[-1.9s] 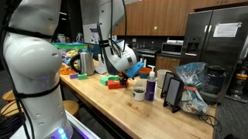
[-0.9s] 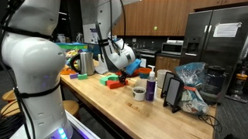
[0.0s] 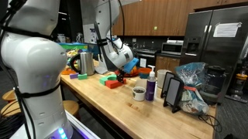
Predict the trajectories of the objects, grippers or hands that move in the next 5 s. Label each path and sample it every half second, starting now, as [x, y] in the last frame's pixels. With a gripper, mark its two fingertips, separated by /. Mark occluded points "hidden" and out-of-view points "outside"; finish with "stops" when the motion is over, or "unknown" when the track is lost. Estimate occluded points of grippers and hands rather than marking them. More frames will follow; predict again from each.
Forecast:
gripper: [129, 75]/[124, 83] [127, 74]/[122, 82] [127, 74]/[122, 81] [128, 72]/[123, 79] [124, 71]/[119, 79] [118, 73]/[113, 81] [115, 72]/[109, 80] [111, 73]/[106, 81] [107, 72]/[102, 81] stops

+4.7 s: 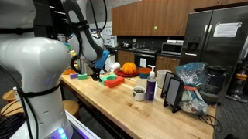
gripper: [106, 72]/[102, 81] [105, 75]/[101, 83] [105, 84]/[101, 92] [104, 84]/[100, 90] [98, 77]/[93, 82] [90, 66]/[84, 70] [91, 61]/[85, 65] [90, 62]/[85, 65] [89, 62]/[87, 67] [91, 66]/[89, 70] [96, 63]/[94, 68]

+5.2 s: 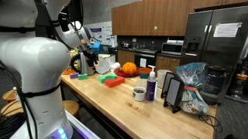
gripper: [97, 64]/[95, 70] [97, 66]/[95, 71] [95, 70]/[91, 75] [95, 69]/[90, 74] [97, 70]/[91, 75] [99, 73]/[93, 78] [101, 75]/[95, 80] [102, 76]/[96, 81] stops

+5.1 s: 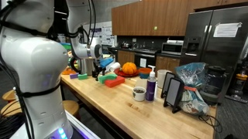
green foam arch block: [108, 78] [108, 78] [108, 79] [109, 79] [110, 79] [111, 79] stops
gripper: [104, 76]/[98, 81] [104, 76]/[98, 80] [104, 76]/[98, 81] [105, 77]/[100, 81] [107, 76]/[102, 81] [107, 77]/[102, 82] [109, 78]/[105, 82] [109, 77]/[104, 82] [103, 75]/[98, 80] [101, 67]/[95, 72] [104, 60]/[97, 66]

